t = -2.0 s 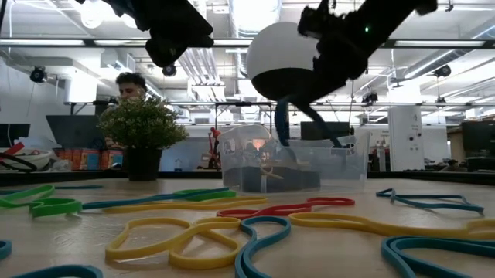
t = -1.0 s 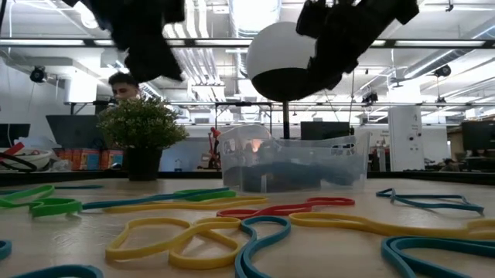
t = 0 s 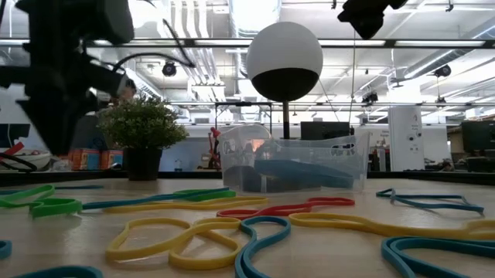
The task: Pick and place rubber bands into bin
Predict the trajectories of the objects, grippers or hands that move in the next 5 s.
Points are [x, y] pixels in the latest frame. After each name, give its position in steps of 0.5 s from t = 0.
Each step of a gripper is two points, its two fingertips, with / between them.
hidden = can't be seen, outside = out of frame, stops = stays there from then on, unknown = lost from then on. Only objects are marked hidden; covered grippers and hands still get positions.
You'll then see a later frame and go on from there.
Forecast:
robot's left gripper: [63, 150]/[58, 151] [42, 167]/[41, 168] [45, 177]/[46, 177] [40, 190]/[42, 191] [46, 192]/[46, 193] [60, 167]/[60, 167] [53, 172]/[54, 173] [45, 180]/[47, 185] [32, 191]/[33, 195] stops

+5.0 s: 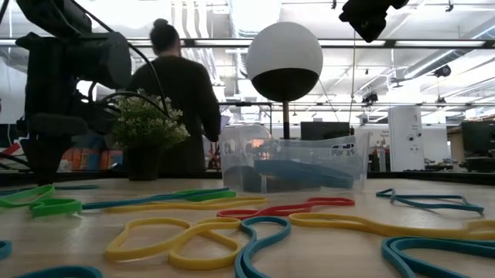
thin blue rubber band: [71, 187] [78, 181] [117, 156] [165, 127] [201, 94] [239, 91] [260, 118] [262, 130] [274, 153] [278, 161] [278, 161]
robot's left gripper: [34, 192]/[34, 192] [79, 168]/[79, 168] [129, 134]/[129, 134] [169, 93]/[169, 93] [200, 53]/[200, 53] [231, 43]/[231, 43] [251, 74]/[251, 74] [250, 76]/[253, 73] [246, 80]/[251, 74] [244, 83]/[249, 77] [242, 86]/[247, 80]
robot's right gripper: [344, 12]/[341, 18] [344, 12]/[341, 18] [344, 12]/[341, 18] [344, 14]/[341, 20] [345, 16]/[342, 22] [348, 31]/[345, 37] [346, 30]/[344, 36] [347, 30]/[344, 36] [408, 33]/[401, 42] outside/[490, 95] outside

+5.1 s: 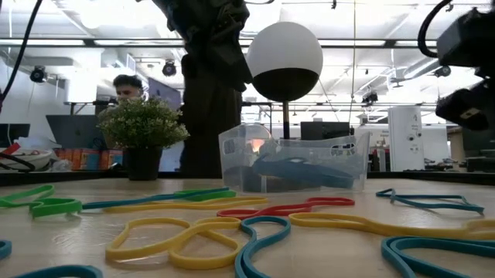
thin blue rubber band: hidden hidden hidden hidden hidden [481, 158] [460, 137] [402, 92] [355, 71] [324, 71] [317, 99]
robot's left gripper: [242, 86]/[247, 80] [242, 87]/[247, 81] [242, 87]/[247, 80] [242, 86]/[247, 80] [239, 88]/[244, 82] [239, 88]/[244, 82] [239, 88]/[244, 82] [239, 85]/[243, 78] [238, 82]/[243, 74] [238, 61]/[241, 51] [238, 13]/outside
robot's right gripper: outside outside outside outside outside outside [436, 79]/[436, 79] [381, 10]/[381, 10] [348, 19]/[348, 19] [319, 14]/[319, 15] [312, 48]/[312, 48]

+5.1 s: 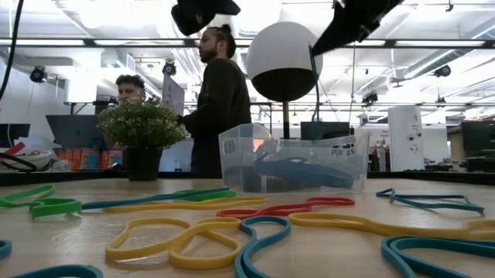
thin blue rubber band: [316, 105] [305, 135] [302, 146] [303, 166] stops
robot's left gripper: [236, 7]/outside outside outside [172, 22]/[168, 1] [9, 80]/outside outside outside outside outside outside outside
robot's right gripper: [312, 56]/[312, 56] [301, 99]/[301, 99] [300, 115]/[300, 115] [300, 119]/[300, 119] [313, 75]/[310, 79] [338, 24]/[333, 32] [341, 22]/[337, 28] [345, 27]/[341, 33] stops

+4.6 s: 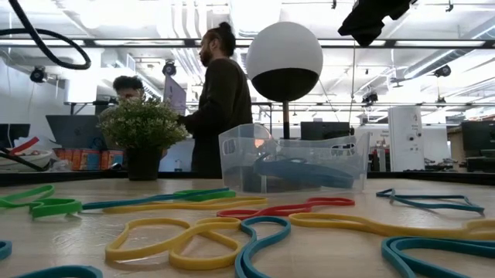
wide black rubber band: hidden hidden hidden hidden hidden [35, 108] [108, 57] [193, 37] [233, 40] [272, 43] [274, 74]
robot's left gripper: outside outside outside outside outside [30, 54]/[30, 54] outside outside outside outside [282, 40]/[282, 40]
robot's right gripper: [344, 27]/[340, 32] [345, 27]/[341, 32] [345, 28]/[341, 33] [344, 23]/[341, 29] [343, 23]/[341, 29] [339, 20]/[337, 25] [337, 17]/[335, 22] [337, 17]/[335, 22] [336, 19]/[333, 24] stops

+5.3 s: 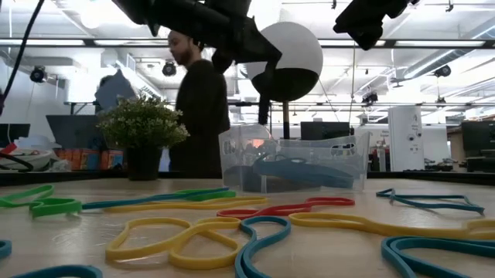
wide black rubber band: [267, 92] [282, 127] [282, 130] [282, 132] [286, 163] stops
robot's left gripper: [277, 56]/[277, 56] [291, 92]/[291, 92] [289, 95]/[289, 95] [287, 100]/[290, 95] [282, 106]/[285, 100] [279, 54]/[280, 44] [262, 15]/[262, 3] [217, 21]/[218, 3] [75, 52]/[68, 33] [30, 101]/[17, 89] [33, 158]/[24, 156]
robot's right gripper: [337, 25]/[335, 30] [340, 34]/[338, 39] [341, 37]/[339, 42] [341, 37]/[339, 42] [341, 37]/[339, 42] [342, 38]/[340, 43] [344, 37]/[342, 42] [389, 40]/[383, 46] [383, 21]/[376, 28] [371, 15]/[365, 22] [364, 18]/[360, 25]

